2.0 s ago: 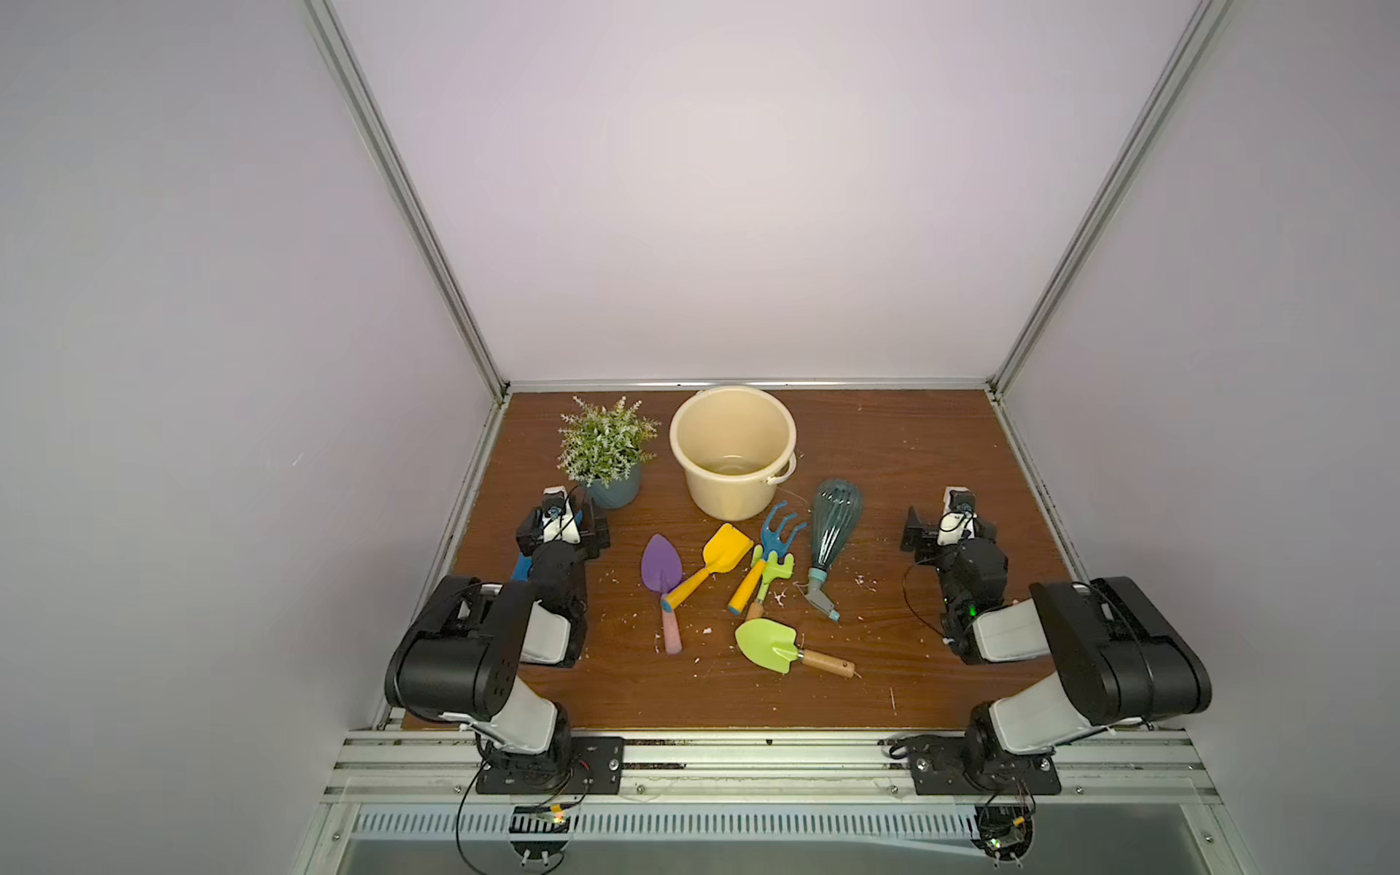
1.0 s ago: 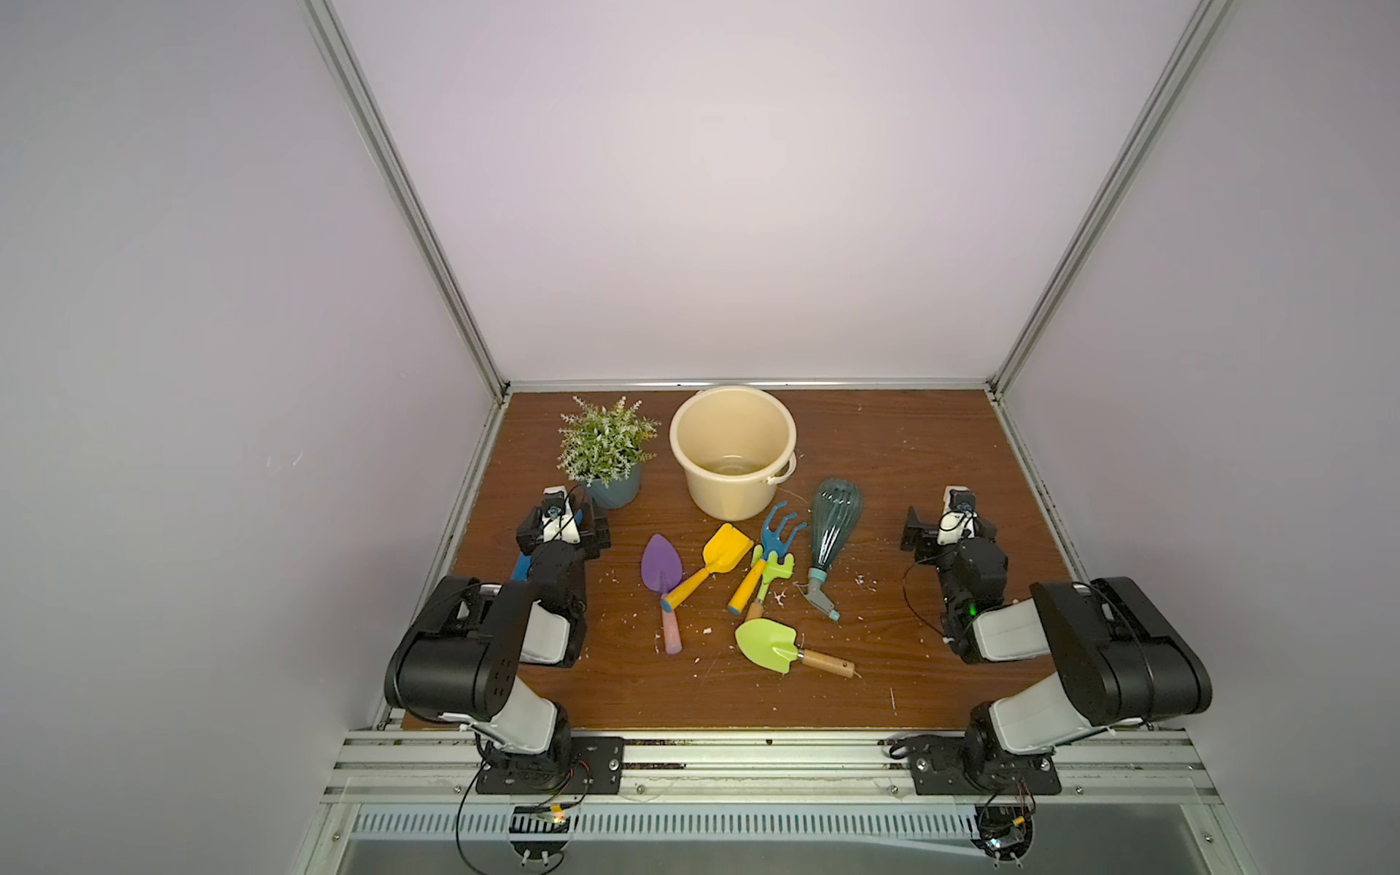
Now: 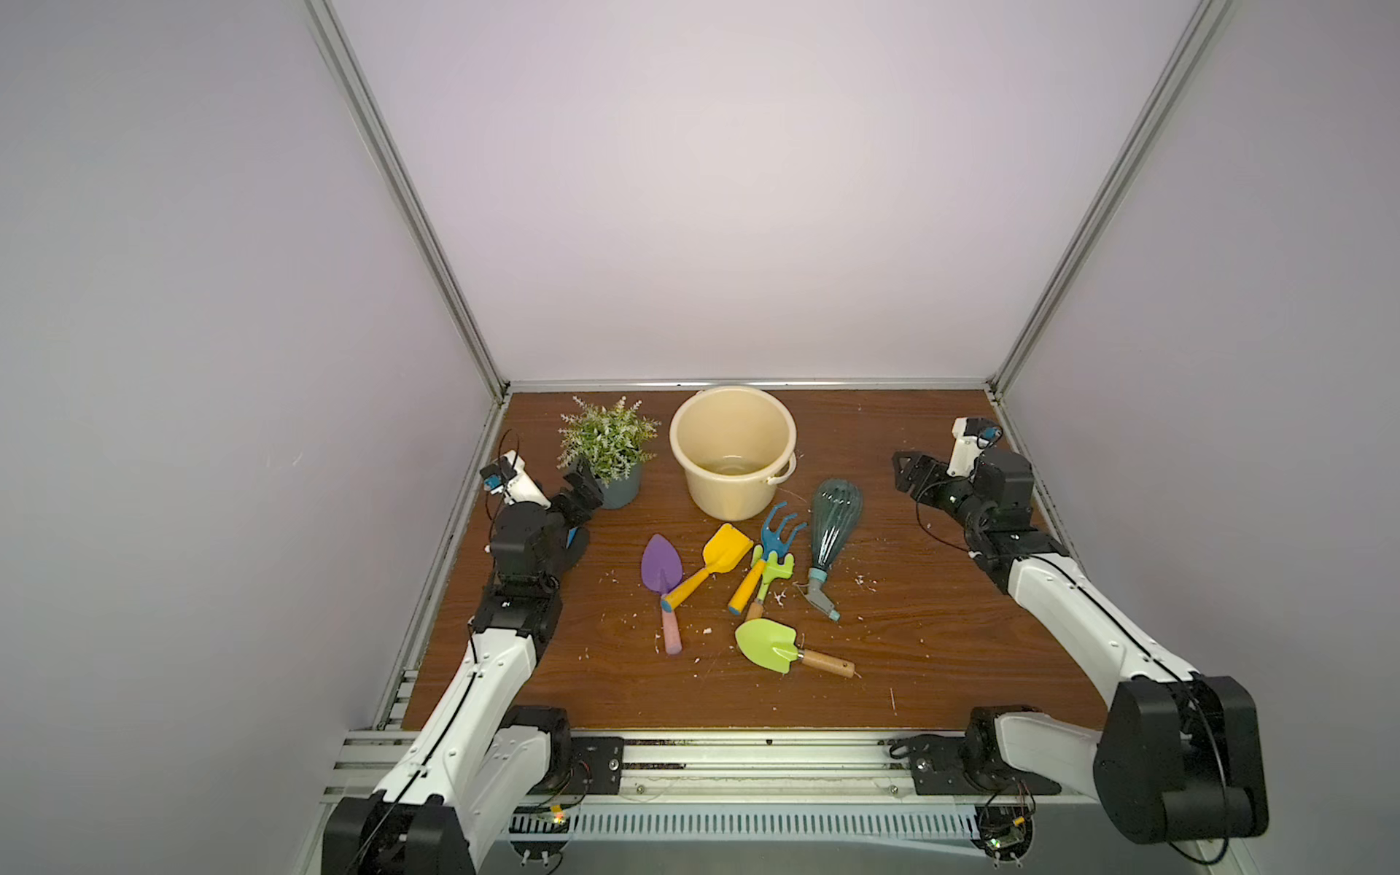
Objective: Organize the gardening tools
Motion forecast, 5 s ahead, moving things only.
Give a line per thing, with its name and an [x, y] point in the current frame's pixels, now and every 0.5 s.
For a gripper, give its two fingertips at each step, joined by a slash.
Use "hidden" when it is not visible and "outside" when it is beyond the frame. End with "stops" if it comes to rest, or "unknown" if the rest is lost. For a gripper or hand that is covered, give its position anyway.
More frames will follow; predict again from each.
teal spray bottle: [831, 538] [831, 538] [831, 538] [829, 535] [827, 532] [827, 525] [835, 512] [850, 495] [862, 489] [897, 470] [914, 462]
robot's left gripper: [543, 482]/[583, 459] [669, 518]/[712, 518] [702, 545]/[745, 552] [714, 546]/[758, 554] [719, 544]/[763, 554] [721, 544]/[764, 554] [722, 543]/[766, 553] [729, 534]/[772, 545] [774, 512]/[810, 526] [825, 509]/[855, 526] [858, 516]/[888, 539]
robot's right gripper: [894, 455]/[929, 467] [842, 521]/[873, 523] [825, 547]/[857, 550] [818, 550]/[848, 556] [806, 542]/[836, 550] [806, 532]/[832, 540] [811, 536]/[830, 541] [836, 520]/[850, 528] [842, 509]/[852, 519] [870, 490]/[874, 501] [883, 482]/[885, 493]

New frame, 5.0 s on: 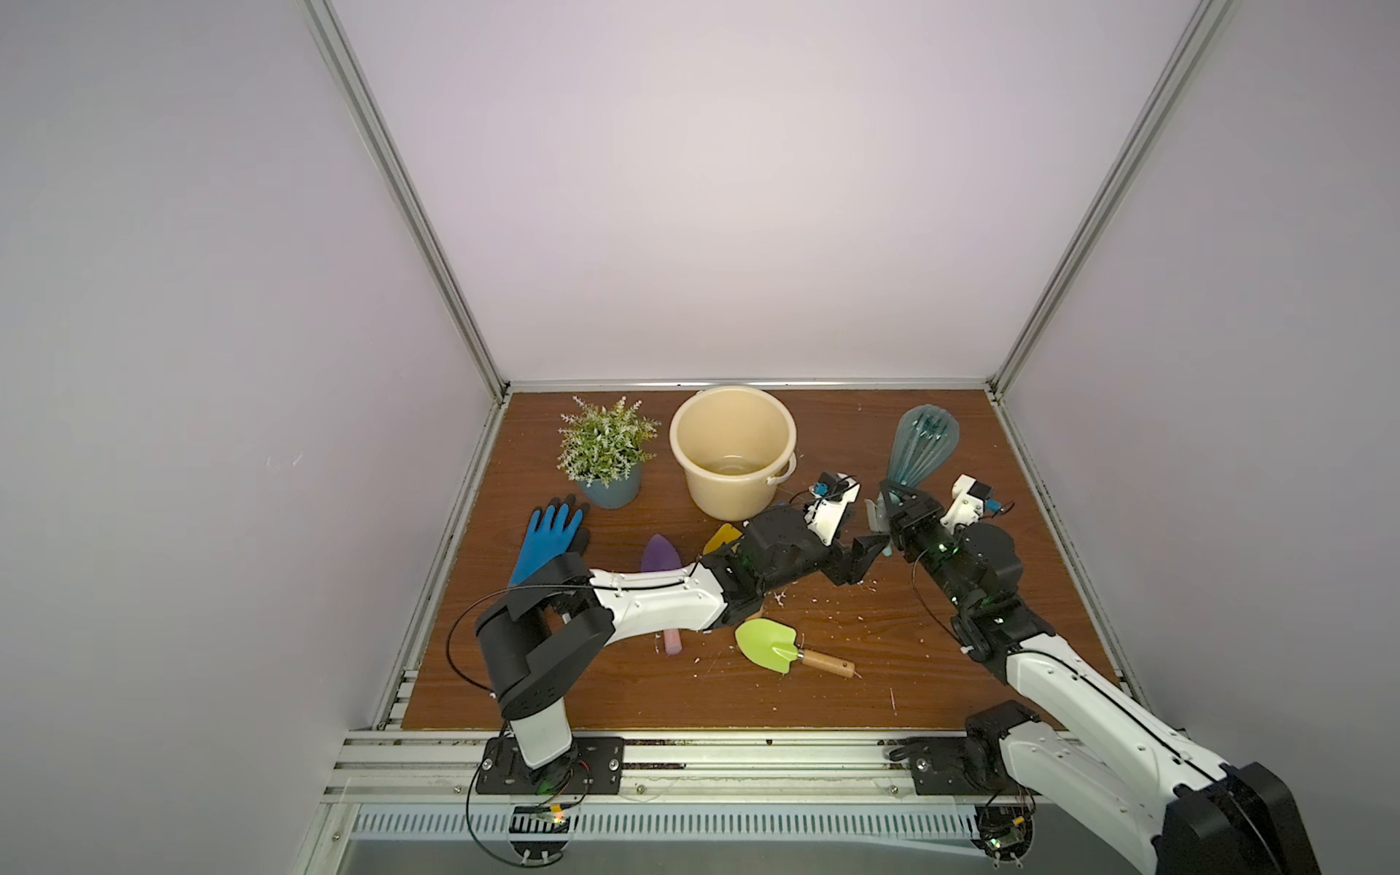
teal spray bottle: [914, 462] [923, 464] [945, 482] [897, 476] [866, 490] [855, 512] [873, 523] [873, 531] [869, 538] [861, 539] [867, 512]
robot's left gripper: [858, 516]/[888, 539] [879, 519]/[897, 534] [885, 526]/[890, 531] [844, 514]/[850, 519] [818, 509]/[824, 514] [806, 521]/[811, 526] [813, 525]/[818, 531] [814, 530]/[819, 535] [814, 527]/[819, 533] [796, 490]/[816, 508] [742, 469]/[776, 486]
robot's right gripper: [883, 482]/[885, 493] [890, 481]/[890, 493] [896, 485]/[896, 504] [892, 515]/[911, 542] [873, 520]/[909, 521] [840, 540]/[878, 514] [828, 543]/[864, 509] [831, 535]/[851, 514] [827, 537]/[840, 522] [828, 529]/[842, 516] [863, 489]/[880, 483]

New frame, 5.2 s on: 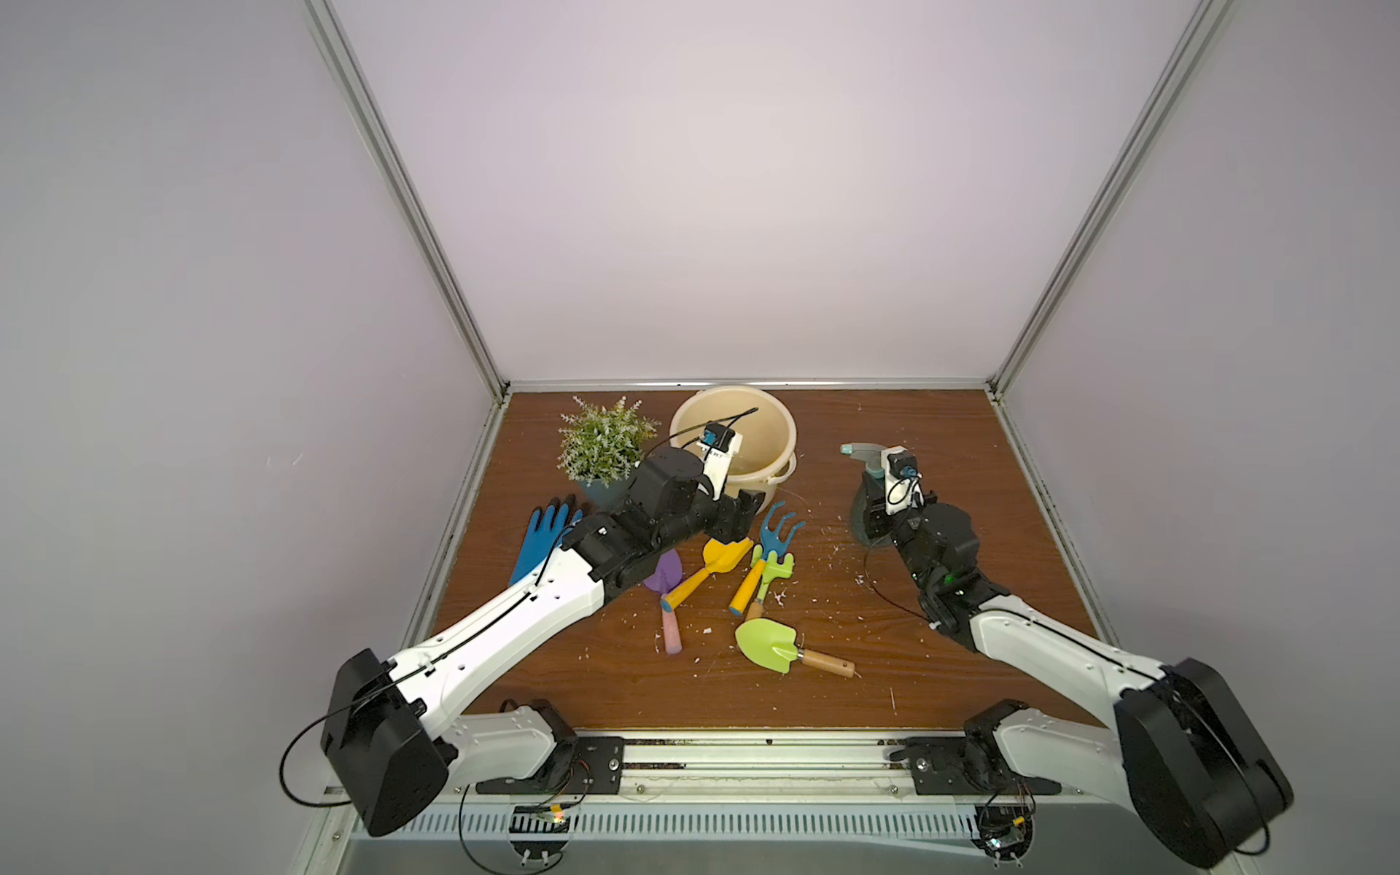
teal spray bottle: [871, 499] [838, 429] [827, 427] [829, 434] stops
robot's left gripper: [726, 480]/[761, 494] [702, 504]/[739, 512] [695, 504]/[732, 510] [698, 505]/[735, 512] [699, 502]/[736, 508] [696, 504]/[734, 510] [693, 502]/[733, 509] [698, 507]/[734, 513] [703, 548]/[741, 556] [700, 562]/[735, 569] [696, 564]/[732, 571]
robot's right gripper: [864, 472]/[881, 468] [837, 400]/[853, 398] [826, 400]/[841, 398] [830, 407]/[845, 406] [832, 412]/[847, 411] [826, 417]/[855, 415] [839, 410]/[873, 407] [852, 459]/[881, 458] [818, 534]/[844, 525] [797, 615]/[818, 601] [793, 658]/[814, 640]

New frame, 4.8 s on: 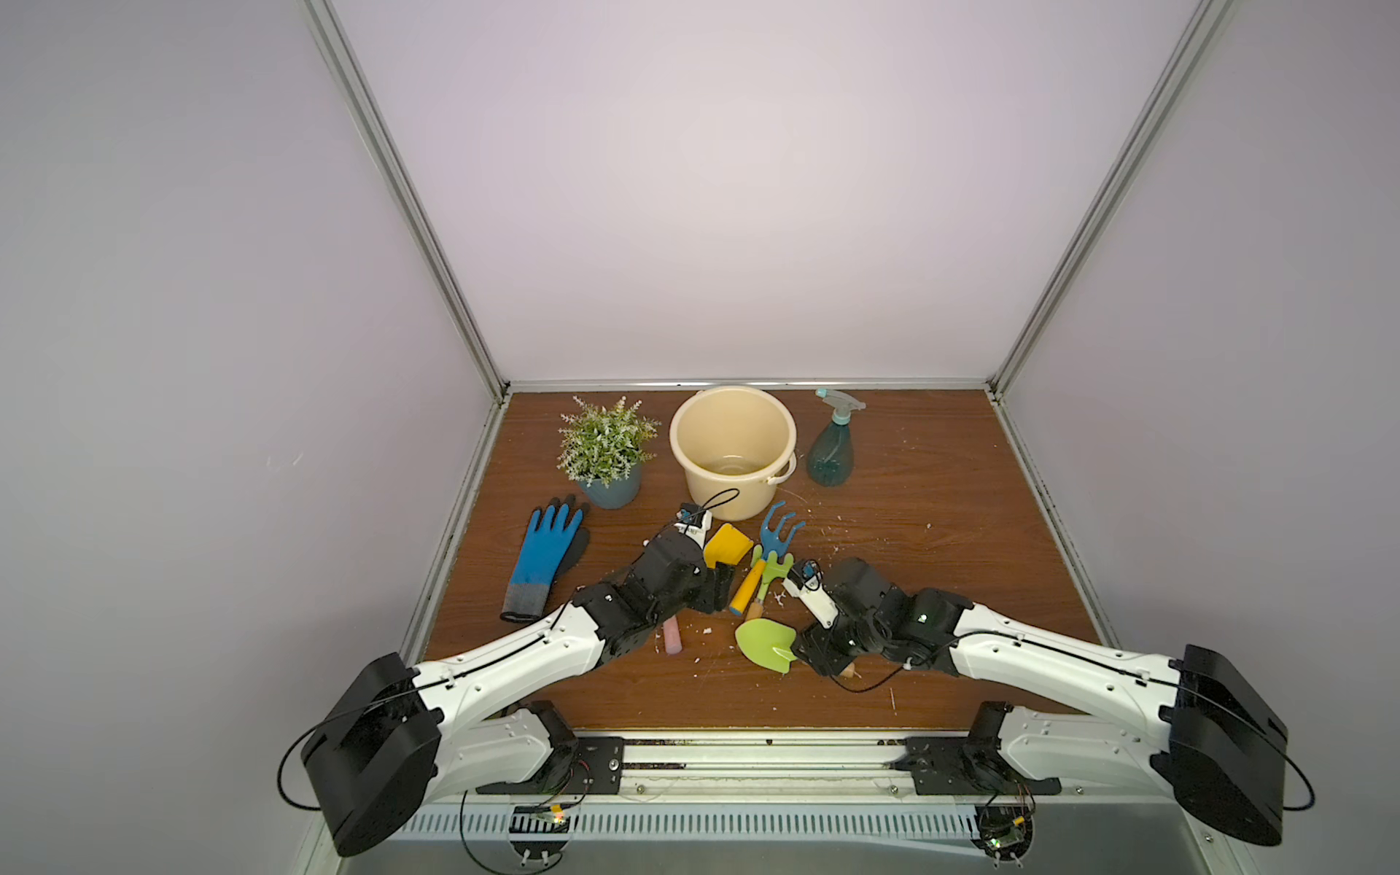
green trowel with wooden handle: [783, 650] [783, 649] [783, 638] [788, 595] [760, 442] [714, 390] [720, 424] [726, 450] stops
robot's left gripper: [699, 562]/[735, 569] [693, 564]/[728, 570] [688, 564]/[724, 569] [682, 558]/[719, 562] [679, 555]/[715, 558] [674, 552]/[710, 552] [670, 555]/[706, 554] [666, 556]/[704, 555] [669, 560]/[707, 561] [675, 568]/[714, 570] [672, 587]/[705, 594]
robot's right gripper: [792, 649]/[813, 631] [797, 668]/[815, 652] [794, 654]/[801, 646] [797, 616]/[806, 608] [750, 445]/[761, 439] [707, 407]/[716, 402] [712, 432]/[721, 428] [706, 423]/[726, 415] [733, 397]/[758, 388] [806, 498]/[835, 487] [821, 516]/[852, 506]

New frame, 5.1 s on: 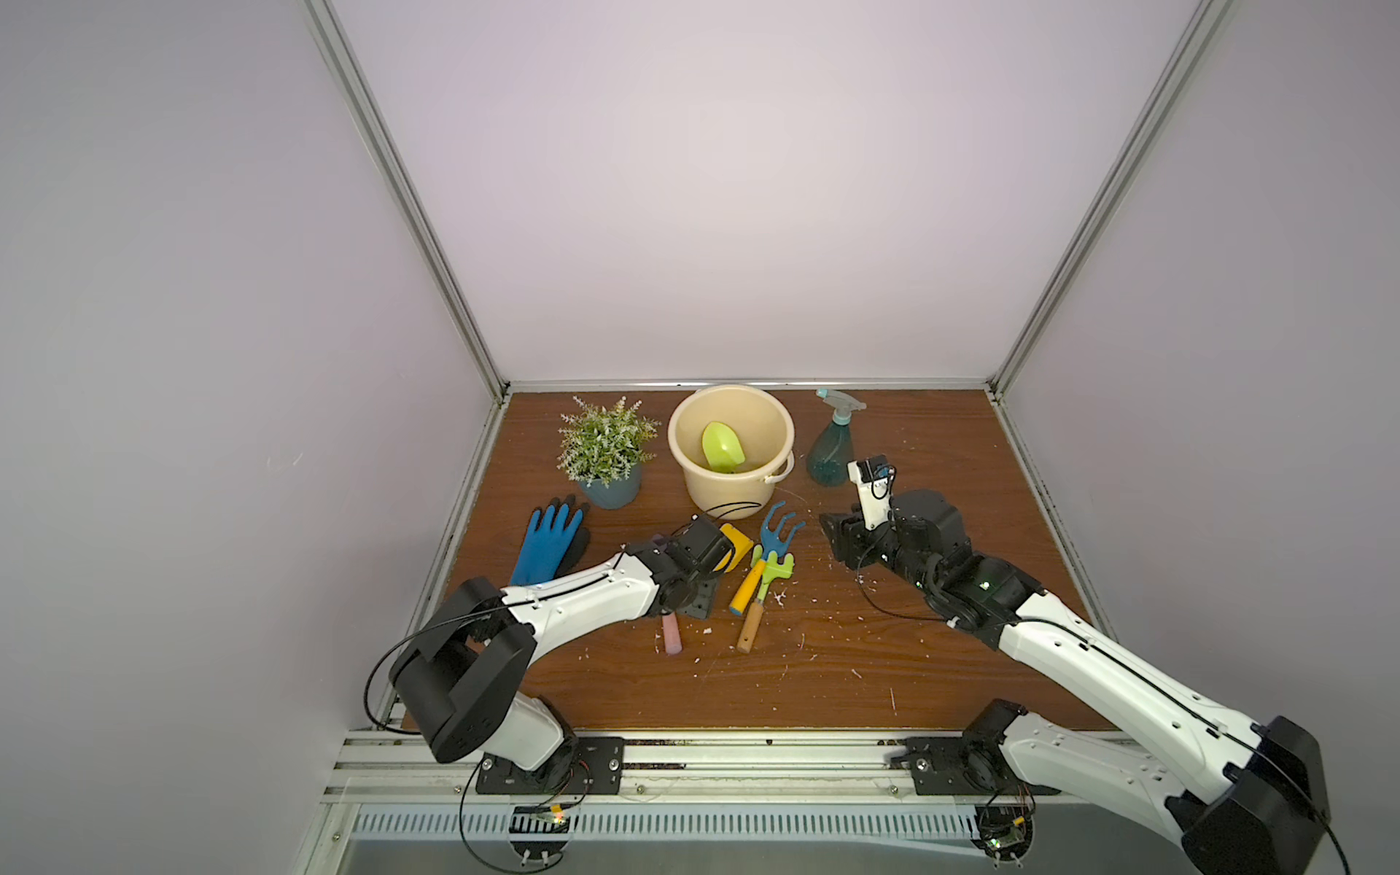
yellow plastic shovel: [713, 560] [709, 558] [718, 553] [747, 538] [767, 503] [784, 478] [773, 450] [749, 397] [735, 389] [732, 417] [722, 446]
robot's left gripper: [673, 588]/[704, 596] [680, 593]/[696, 598] [698, 592]/[710, 596] [724, 595]/[735, 601] [742, 543]/[754, 549] [761, 532]/[773, 538] [747, 521]/[773, 532] [682, 523]/[724, 529] [659, 542]/[702, 544] [661, 550]/[705, 552] [654, 562]/[697, 561]
robot's right gripper: [822, 515]/[852, 506] [829, 514]/[860, 507] [835, 520]/[867, 514] [828, 517]/[859, 511] [795, 512]/[818, 503] [778, 484]/[790, 481] [766, 460]/[769, 459] [743, 369]/[747, 368] [733, 387]/[738, 385] [730, 402]/[735, 400] [721, 407]/[738, 398]

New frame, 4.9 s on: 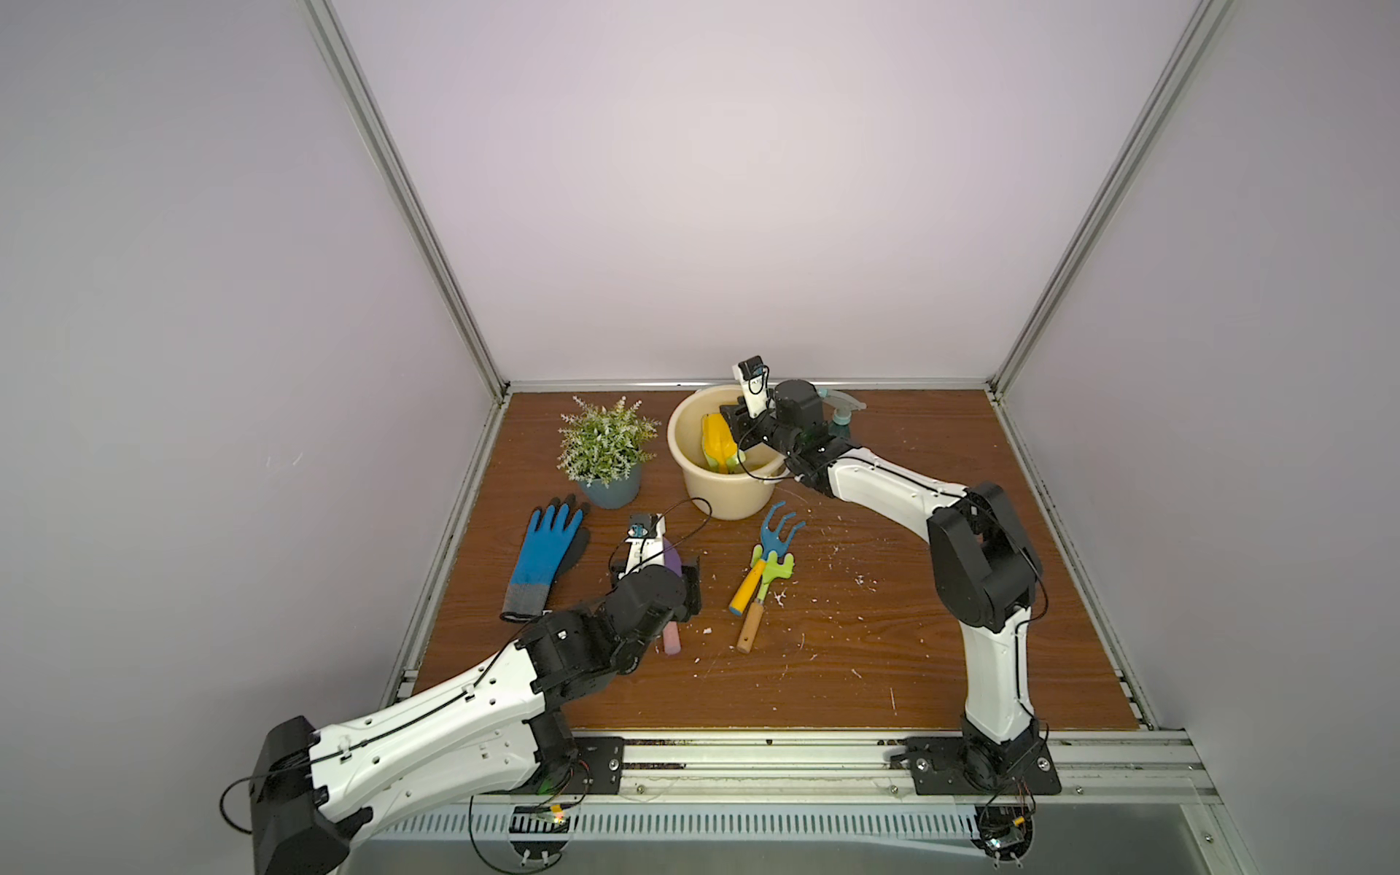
purple trowel with pink handle: [663, 584] [663, 584] [663, 584] [664, 583] [686, 572] [732, 566] [756, 524] [780, 481] [788, 468] [784, 459] [774, 433]
robot's left gripper: [655, 560]/[698, 560] [653, 579]/[690, 576] [658, 612]/[686, 609] [673, 630]/[692, 629] [680, 625]/[693, 624] [705, 617]/[718, 620] [736, 581]/[749, 585] [764, 535]/[777, 539] [777, 525]/[790, 529] [769, 522]/[789, 529] [715, 526]/[744, 532]
robot's right gripper: [721, 406]/[738, 398] [735, 391]/[757, 381] [785, 458]/[810, 448] [808, 485]/[835, 476] [810, 488]/[837, 480] [811, 487]/[842, 479] [805, 478]/[834, 470] [785, 478]/[804, 469] [782, 479]/[789, 476] [775, 472]/[778, 471] [765, 430]/[768, 429]

